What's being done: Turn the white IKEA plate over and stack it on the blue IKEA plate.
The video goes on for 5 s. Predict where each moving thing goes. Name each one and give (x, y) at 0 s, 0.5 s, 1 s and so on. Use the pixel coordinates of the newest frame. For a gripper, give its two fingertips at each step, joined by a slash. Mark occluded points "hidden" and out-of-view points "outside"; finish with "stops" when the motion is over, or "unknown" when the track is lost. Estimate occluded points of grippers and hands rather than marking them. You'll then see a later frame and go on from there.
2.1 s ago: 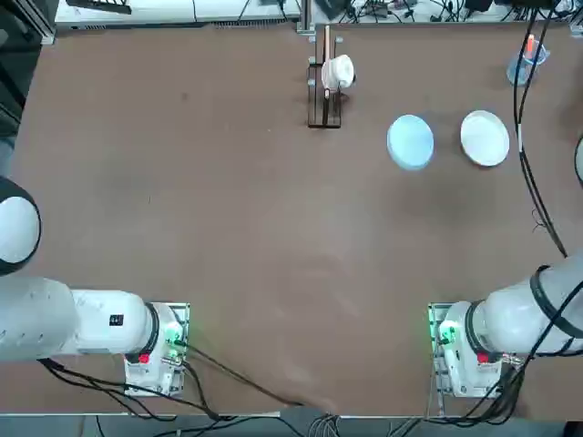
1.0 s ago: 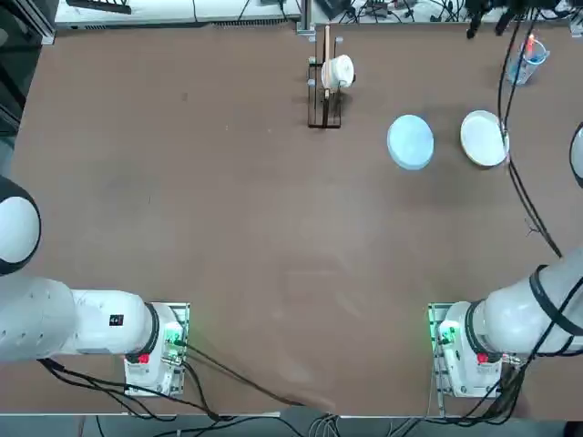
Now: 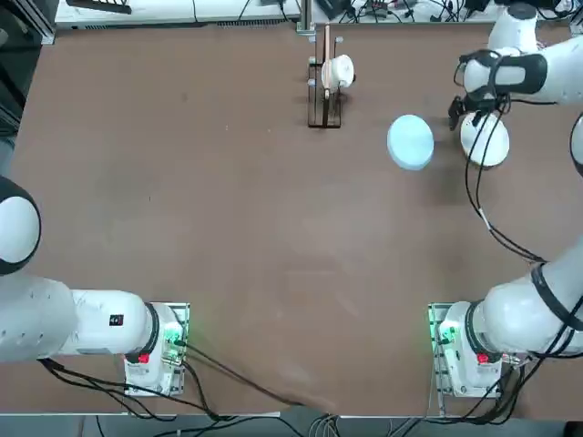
white plate: (485, 138) (485, 138) (485, 137) (485, 131) (486, 118) (478, 99) (450, 82) (425, 66) (424, 75) (421, 87) (412, 111)
right gripper: (452, 129)/(474, 126) (454, 137)/(473, 134) (456, 140)/(467, 138) (460, 136)/(466, 135) (463, 116)/(469, 115) (459, 87)/(466, 87) (446, 63)/(451, 64) (441, 44)/(443, 47) (449, 66)/(449, 70) (446, 88)/(446, 93) (436, 111)/(436, 115)

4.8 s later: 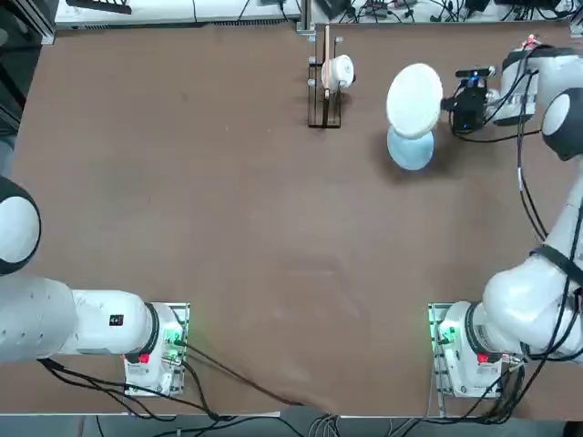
white plate: (414, 101) (410, 120) (407, 130) (407, 133) (409, 136) (410, 136) (409, 136) (410, 140) stops
right gripper: (440, 103)/(440, 107) (433, 118)/(433, 123) (428, 127)/(429, 132) (428, 130)/(429, 134) (431, 127)/(432, 134) (433, 123)/(435, 132) (433, 125)/(437, 135) (449, 109)/(456, 121) (469, 86)/(475, 102) (466, 86)/(472, 97) (436, 116)/(450, 112)

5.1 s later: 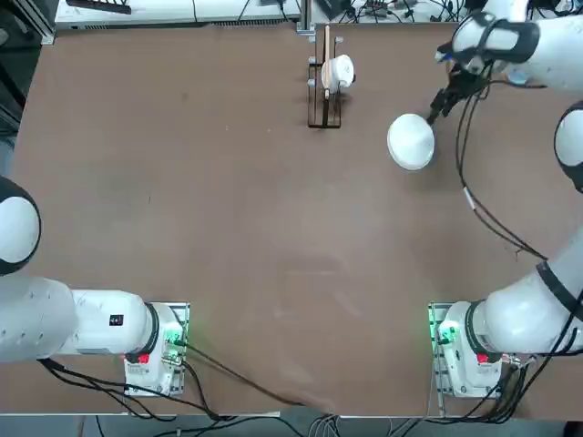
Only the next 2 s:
right gripper: (429, 123)/(445, 116) (411, 135)/(430, 130) (408, 140)/(427, 135) (409, 128)/(428, 125) (427, 87)/(450, 85)

